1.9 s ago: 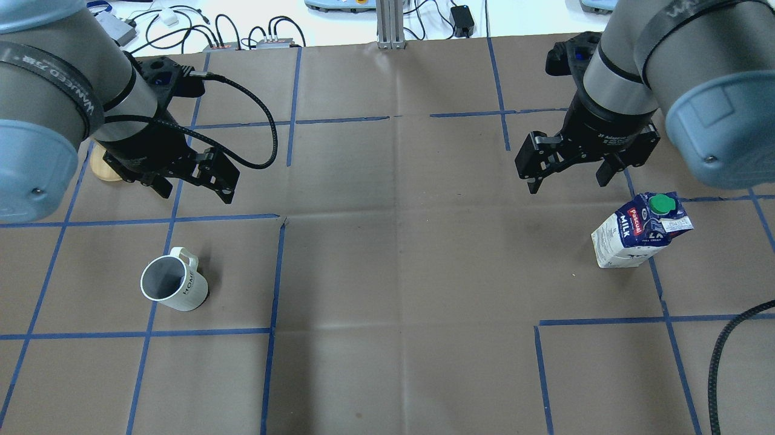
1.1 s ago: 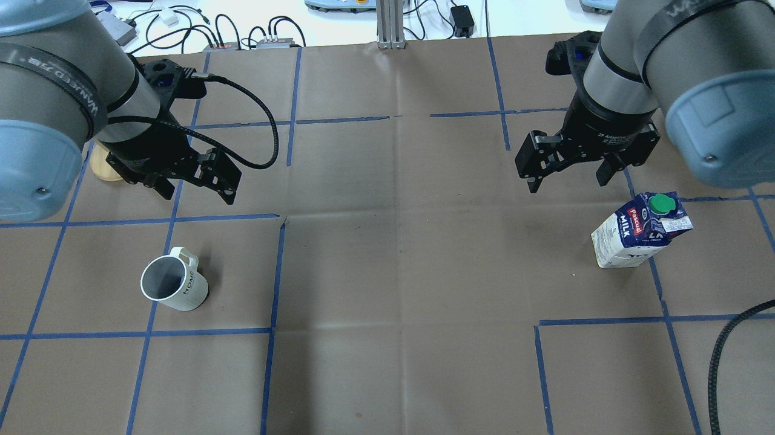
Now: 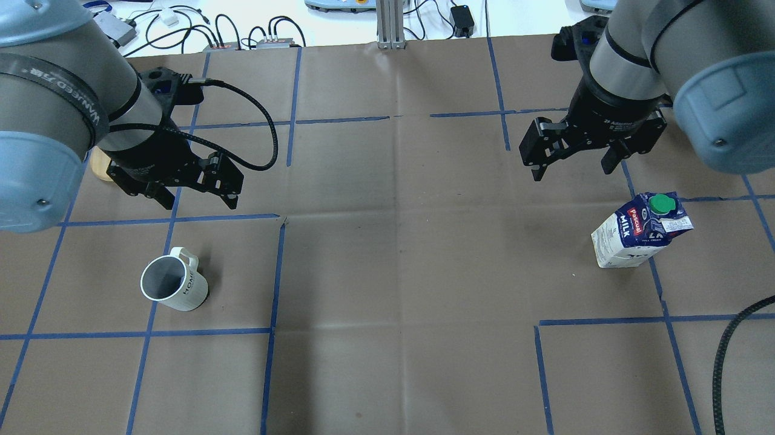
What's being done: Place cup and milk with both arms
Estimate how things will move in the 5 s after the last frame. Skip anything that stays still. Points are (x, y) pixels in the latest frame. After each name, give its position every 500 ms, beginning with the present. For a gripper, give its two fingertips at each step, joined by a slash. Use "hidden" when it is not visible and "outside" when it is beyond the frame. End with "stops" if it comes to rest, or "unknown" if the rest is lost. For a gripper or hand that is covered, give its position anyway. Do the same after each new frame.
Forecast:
robot's left gripper: (175, 204)/(233, 203) (178, 212)/(236, 211) (180, 214)/(237, 213) (183, 220)/(239, 219) (180, 224)/(236, 225) (165, 239)/(217, 241) (141, 250)/(189, 253) (123, 254)/(170, 259) (119, 262)/(164, 267) (130, 279)/(170, 283) (142, 295)/(155, 294)
robot's right gripper: (538, 175)/(602, 169) (541, 165)/(606, 159) (542, 164)/(607, 159) (541, 166)/(605, 161) (541, 167)/(605, 161) (540, 169)/(605, 163) (539, 173)/(603, 167) (539, 174)/(603, 168) (539, 175)/(603, 169) (538, 191)/(601, 185) (537, 195)/(600, 189)

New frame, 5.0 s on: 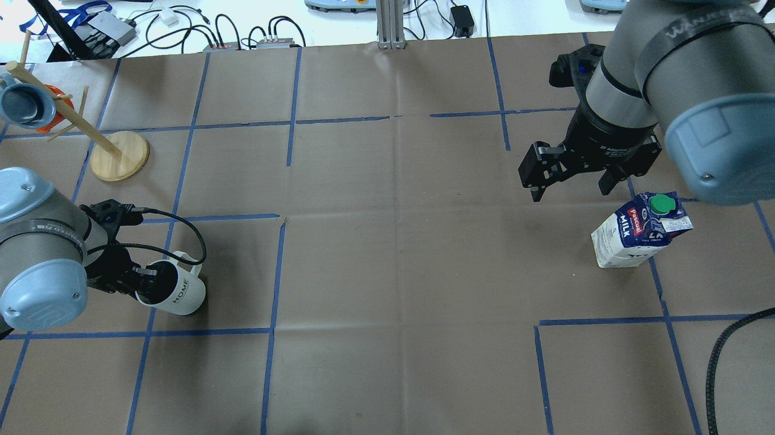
white mug: (172, 285) (171, 287) (218, 240) (278, 194) (323, 175) (366, 155) (373, 144) stops
robot's left gripper: (140, 294)/(158, 294) (148, 288)/(150, 288) (189, 237)/(191, 237) (275, 179)/(277, 179) (335, 162)/(337, 162) (345, 151)/(347, 151) (352, 145)/(355, 145) (349, 146)/(358, 145) (326, 136)/(365, 132) (299, 122)/(350, 120) (235, 133)/(295, 136)
robot's right gripper: (537, 195)/(600, 190) (538, 191)/(601, 186) (541, 177)/(605, 171) (547, 175)/(612, 168) stops

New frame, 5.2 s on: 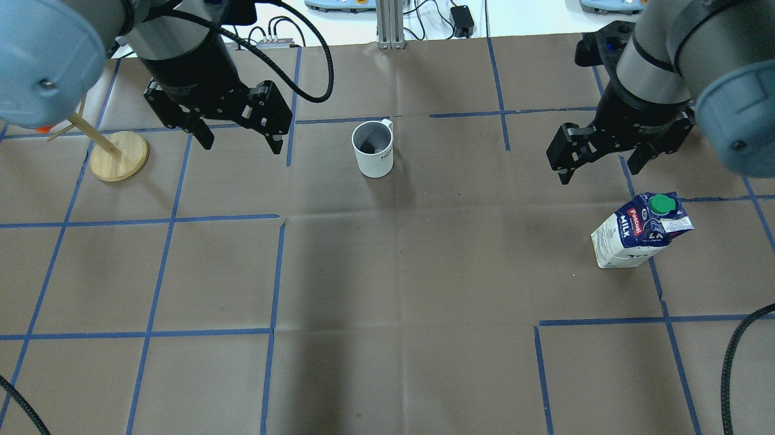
blue and white milk carton: (638, 231) (638, 231) (638, 231) (638, 231) (638, 231) (641, 230) (651, 202) (627, 160) (541, 126) (464, 110) (418, 122)
robot's left gripper: (211, 147)/(274, 151) (166, 184)/(236, 186) (143, 190)/(216, 189) stops
robot's right gripper: (569, 177)/(633, 168) (656, 177)/(718, 167) (654, 188)/(713, 180) (635, 210)/(688, 203) (629, 222)/(679, 217) (637, 222)/(669, 218) (658, 193)/(680, 190) (648, 140)/(672, 136) (549, 100)/(573, 98) (449, 84)/(472, 83) (407, 106)/(427, 105)

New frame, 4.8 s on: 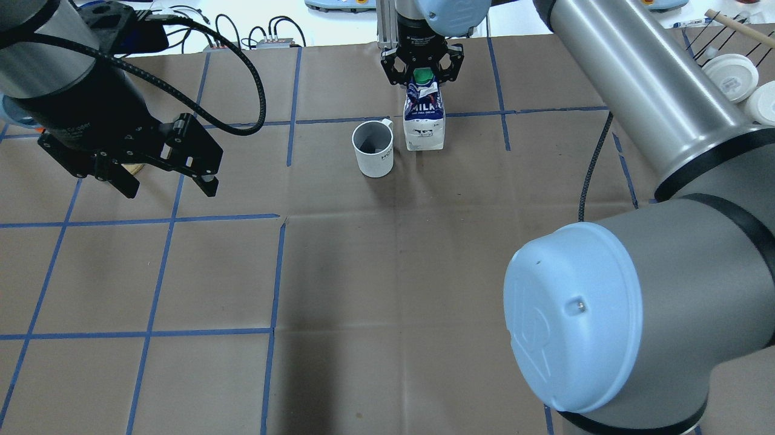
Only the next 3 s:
blue and white milk carton: (424, 112) (411, 134) stops
robot's right gripper: (415, 96)/(436, 94) (400, 118)/(420, 117) (395, 107)/(439, 106) (418, 93)/(469, 89) (508, 113)/(569, 109) (549, 165)/(616, 164) (550, 173)/(617, 174)

